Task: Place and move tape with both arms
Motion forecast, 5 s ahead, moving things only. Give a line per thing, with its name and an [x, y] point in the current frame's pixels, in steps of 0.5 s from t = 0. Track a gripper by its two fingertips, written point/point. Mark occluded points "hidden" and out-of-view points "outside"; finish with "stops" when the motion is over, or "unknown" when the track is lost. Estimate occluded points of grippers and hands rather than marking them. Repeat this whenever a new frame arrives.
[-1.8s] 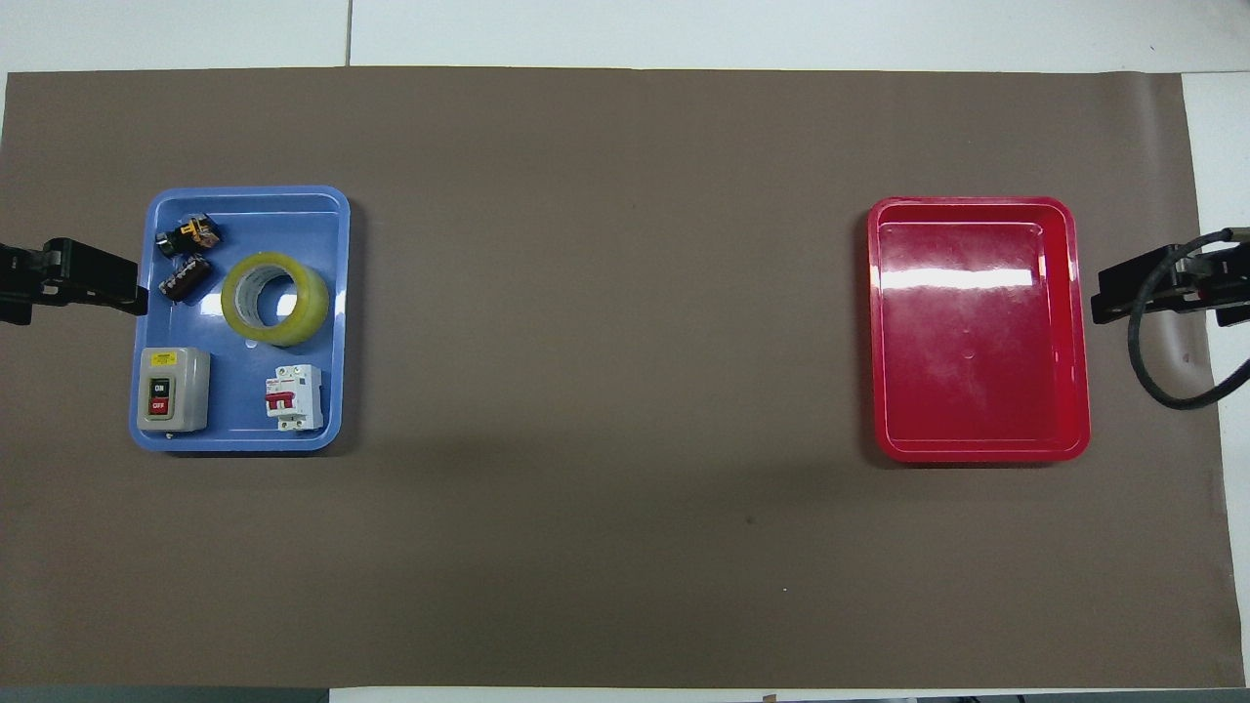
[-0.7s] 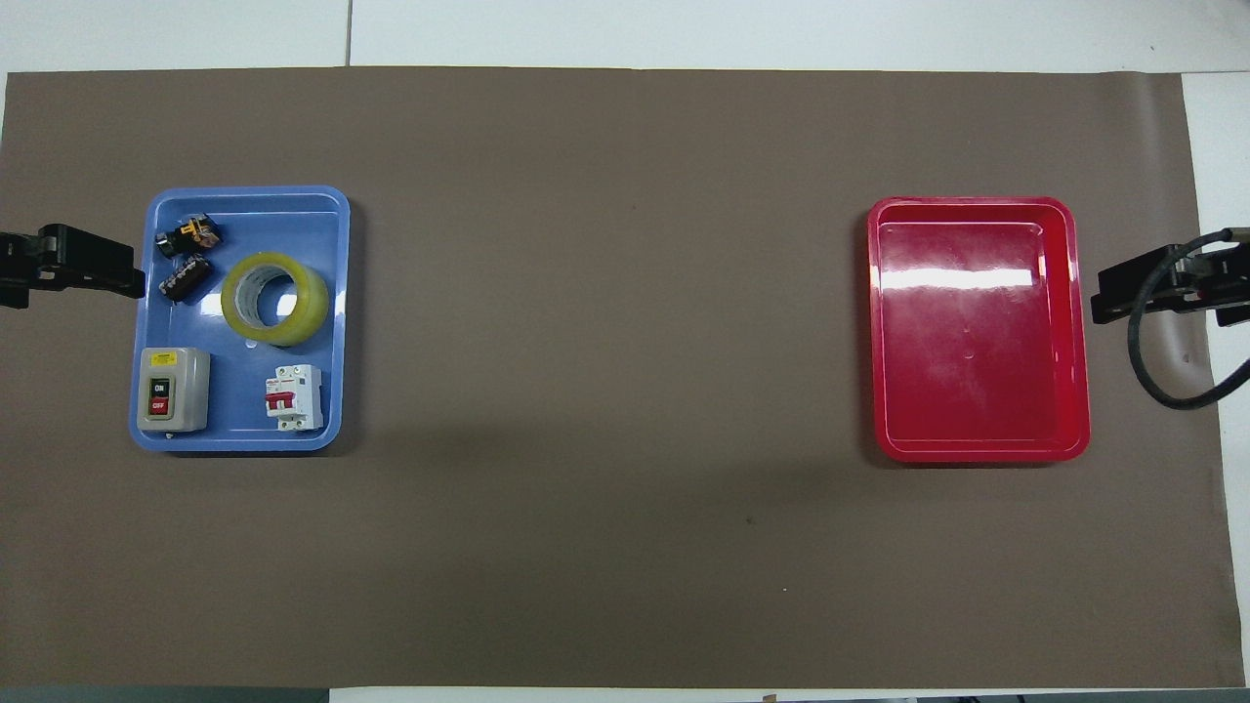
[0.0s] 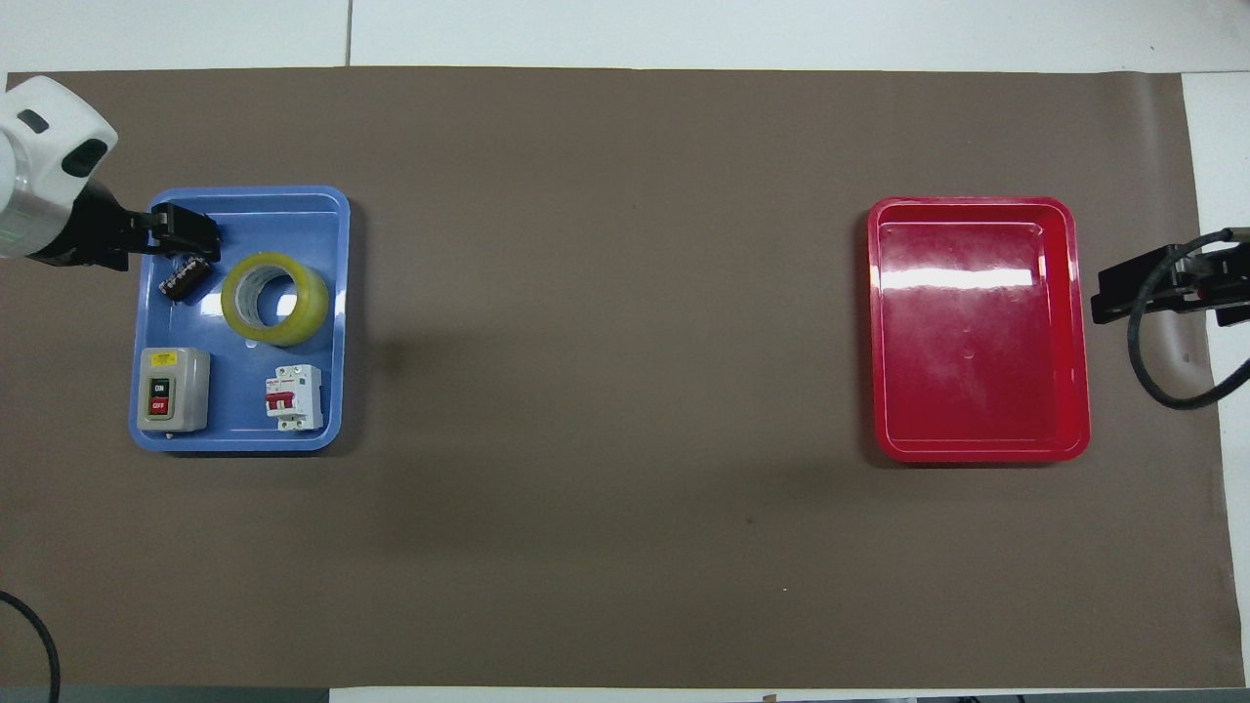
yellow tape roll: [273, 299] [273, 299] [273, 299] [262, 291] [412, 275] [580, 300] [634, 333] [649, 344] stops
robot's left gripper: [208, 247]/[121, 257] [258, 279]/[186, 289] [262, 293]/[222, 299] [233, 290]/[217, 292] [368, 273]/[352, 277] [556, 303]/[540, 308] [620, 338]/[605, 341] [620, 343]/[605, 346] [597, 291]/[527, 311] [392, 263]/[308, 284] [168, 275]/[64, 289]
robot's right gripper: [1219, 311]/[1102, 309] [1219, 311]/[1102, 309] [1219, 311]/[1102, 309] [1219, 311]/[1102, 309] [1219, 311]/[1102, 309] [1219, 311]/[1102, 309] [1219, 311]/[1102, 309] [1219, 311]/[1102, 309] [1219, 311]/[1102, 309] [1121, 270]/[1013, 276] [815, 296]/[727, 310]

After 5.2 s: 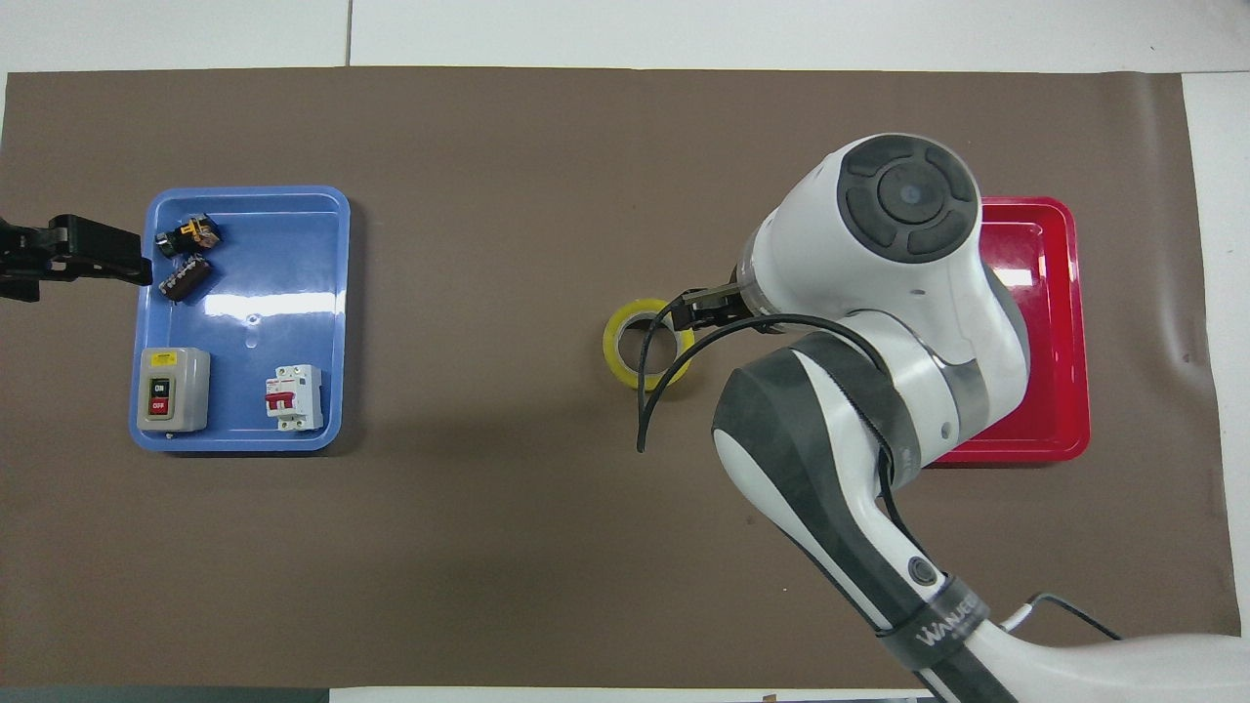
yellow tape roll: [649, 344] [649, 344] [649, 344] [654, 353] [670, 340] [789, 276] [942, 269] [989, 297] [983, 315] [980, 323] [977, 330]
robot's left gripper: [134, 270]/[27, 287] [144, 296]/[42, 312] stops
robot's right gripper: [780, 305]/[698, 319] [746, 339]/[673, 356] [725, 340]/[661, 359] [704, 343]/[671, 354] [701, 343]/[686, 347] [830, 267]/[811, 269] [995, 258]/[977, 261] [1036, 289]/[1019, 292] [1022, 306]/[1006, 309] [1019, 316]/[1003, 319] [1015, 320]/[999, 324]

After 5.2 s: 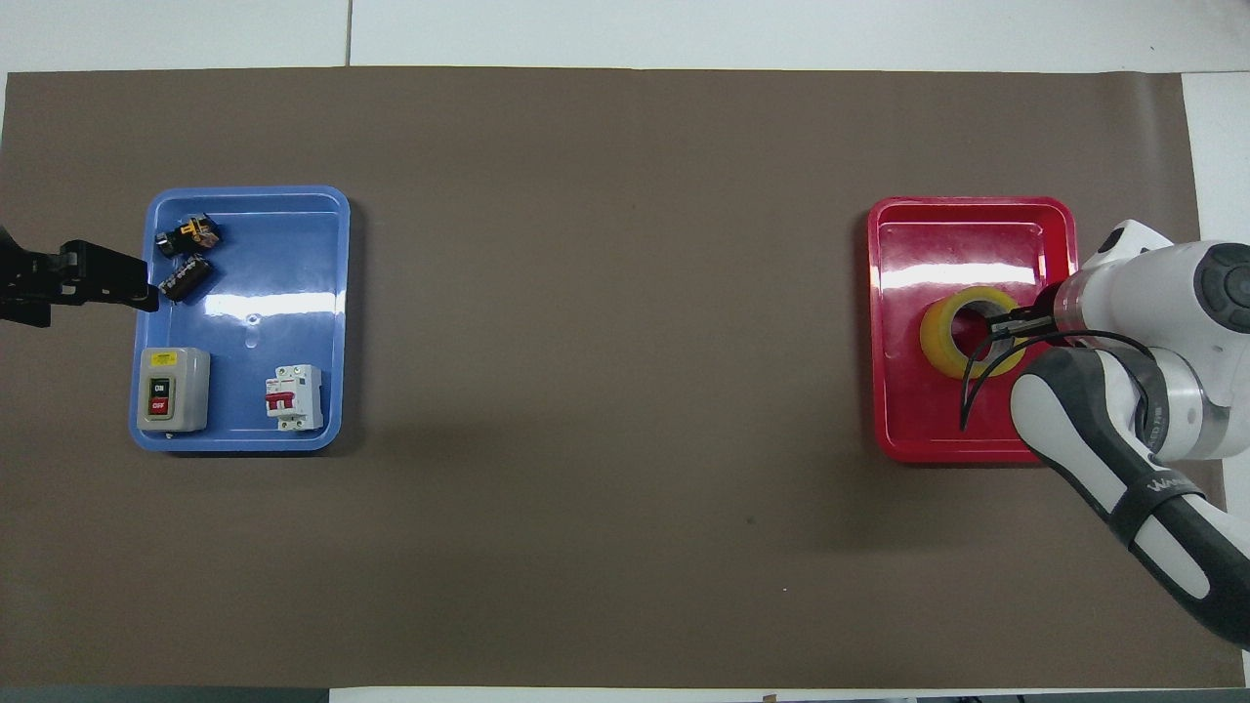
robot's right gripper: [1021, 318]/[994, 324] [1099, 256]/[1014, 264] [1129, 262]/[1025, 252] [1223, 294]/[1104, 274] [1204, 298]/[1086, 280] [1208, 307]/[1091, 289] [1215, 308]/[1097, 290] [1221, 313]/[1103, 297] [1236, 305]/[1115, 292] stops

